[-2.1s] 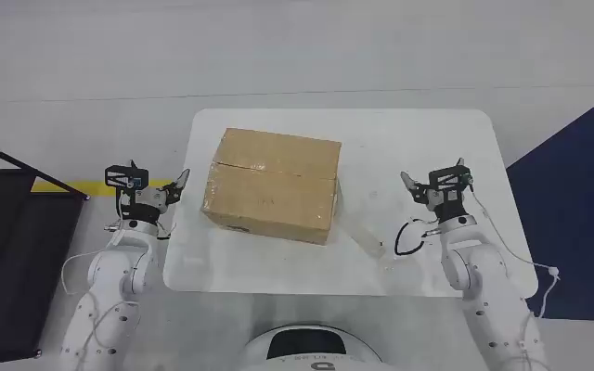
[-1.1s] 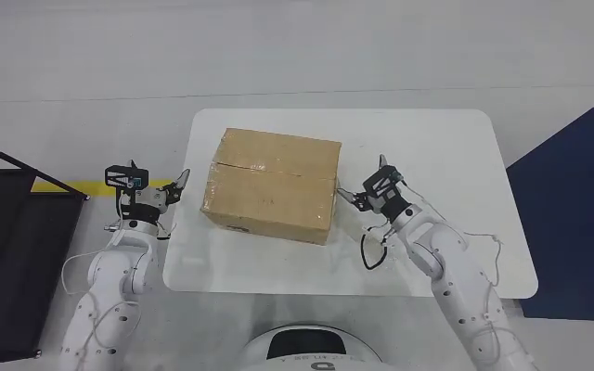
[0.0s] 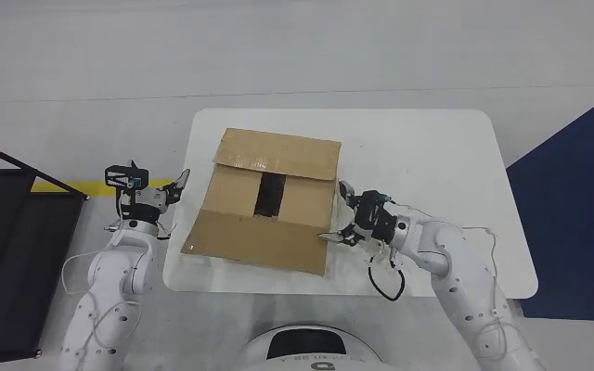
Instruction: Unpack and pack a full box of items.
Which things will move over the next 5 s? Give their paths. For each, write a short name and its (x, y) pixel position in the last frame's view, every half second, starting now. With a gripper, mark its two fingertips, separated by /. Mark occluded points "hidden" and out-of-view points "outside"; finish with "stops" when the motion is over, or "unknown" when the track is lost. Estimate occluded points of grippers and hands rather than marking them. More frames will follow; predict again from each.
brown cardboard box: (268, 197) (270, 195) (271, 193) (270, 196) (270, 196) (270, 196) (270, 196) (270, 196) (273, 194) (281, 187) (281, 181)
robot's right gripper: (317, 238)/(337, 184) (320, 238)/(343, 186) (324, 232)/(350, 180) (324, 233)/(351, 179) (324, 233)/(350, 179) (324, 233)/(351, 179) (322, 206)/(354, 161) (314, 181)/(353, 146) (322, 160)/(366, 129) (314, 118)/(362, 87) (306, 119)/(349, 95)

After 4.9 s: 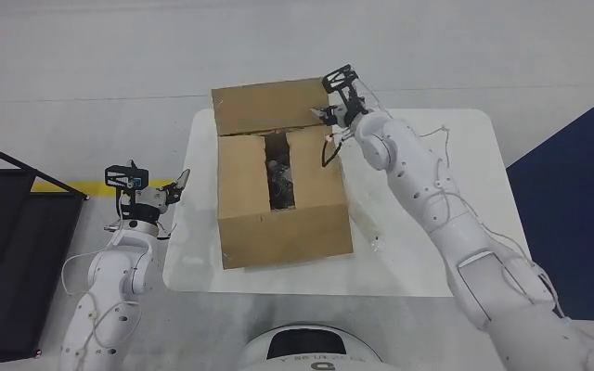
robot's left gripper: (128, 163)/(190, 171) (128, 163)/(190, 171) (132, 156)/(195, 169) (202, 124)/(261, 156) (237, 123)/(277, 157) (251, 133)/(288, 169) (271, 120)/(319, 153) (309, 123)/(352, 162) (312, 119)/(358, 156) (156, 102)/(229, 107) (113, 155)/(171, 140)
robot's right gripper: (308, 112)/(351, 88) (295, 108)/(340, 82) (294, 109)/(339, 83) (343, 135)/(392, 118) (359, 158)/(407, 144) (342, 163)/(387, 141) (338, 168)/(382, 143) (406, 168)/(450, 168) (407, 178)/(454, 175) (358, 146)/(413, 122) (313, 131)/(366, 92)

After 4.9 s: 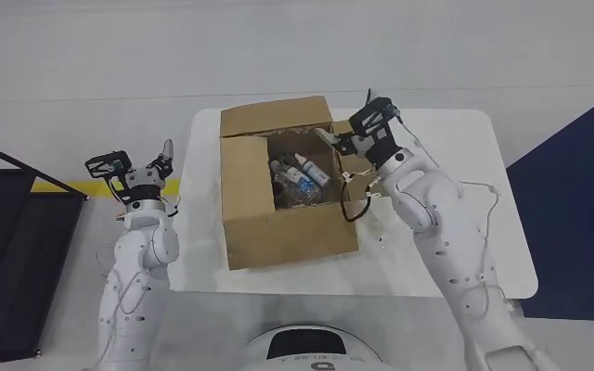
robot's left gripper: (113, 155)/(171, 141) (113, 155)/(171, 140) (113, 154)/(171, 140) (113, 155)/(171, 140) (88, 151)/(143, 128) (109, 157)/(174, 151) (121, 159)/(183, 156) stops
robot's right gripper: (313, 130)/(365, 92) (281, 165)/(314, 116) (278, 183)/(297, 134) (246, 168)/(271, 118) (210, 191)/(225, 134) (213, 169)/(236, 116) (238, 169)/(266, 116) (253, 210)/(269, 161) (263, 204)/(278, 172) (265, 208)/(283, 170) (267, 194)/(274, 178)

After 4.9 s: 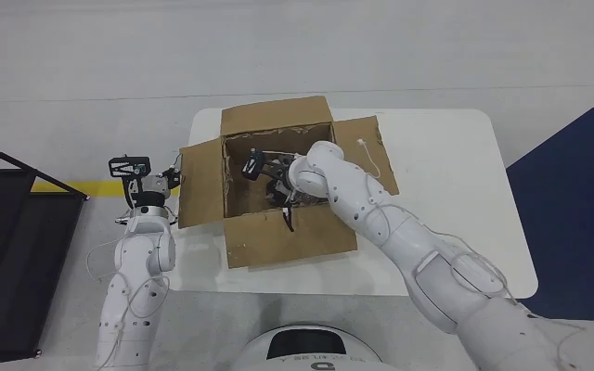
black cylinder: (277, 190) (266, 182) (345, 190) (424, 199) (438, 202) (435, 204) (433, 204) hidden hidden (434, 204) (434, 204)
robot's right gripper: (269, 196)/(277, 179) (254, 182)/(262, 162) (355, 153)/(379, 138) (443, 193)/(462, 193) (435, 198)/(452, 201) (439, 200)/(458, 203) (421, 194)/(453, 198) (419, 157)/(479, 157) (292, 153)/(336, 112) (265, 187)/(293, 152) (272, 190)/(297, 164)

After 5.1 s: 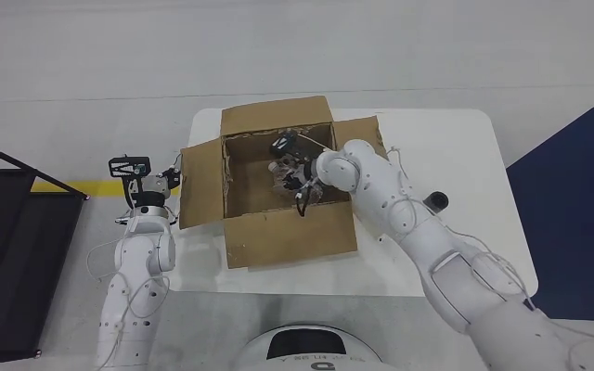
black cylinder: (434, 204) (434, 204) (434, 204) (434, 204) (434, 204) (434, 203) (432, 195) (430, 188) stops
clear water bottle with blue label: (296, 185) (294, 187) (287, 190) (280, 183) (307, 154) (410, 155) (429, 180) (448, 205) (450, 208) hidden hidden
robot's right gripper: (274, 190)/(298, 164) (279, 196)/(298, 174) (273, 201)/(296, 175) (274, 182)/(278, 176) (292, 138)/(299, 129) (449, 149)/(462, 146) (477, 199)/(484, 202) (462, 200)/(468, 203) (455, 192)/(492, 204) (359, 185)/(407, 150) (297, 177)/(337, 130)

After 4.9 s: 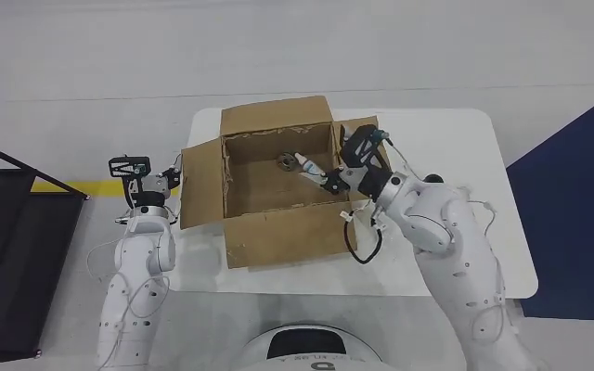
metal ring: (287, 161) hidden hidden hidden hidden hidden hidden (273, 166) hidden hidden hidden
robot's right gripper: (297, 177)/(336, 130) (268, 197)/(296, 145) (256, 181)/(286, 143) (269, 171)/(292, 150) (268, 176)/(293, 153) (266, 174)/(281, 158) (269, 170)/(281, 159) (270, 163)/(271, 163) (261, 153)/(262, 153) (316, 160)/(317, 160) (293, 170)/(309, 155)

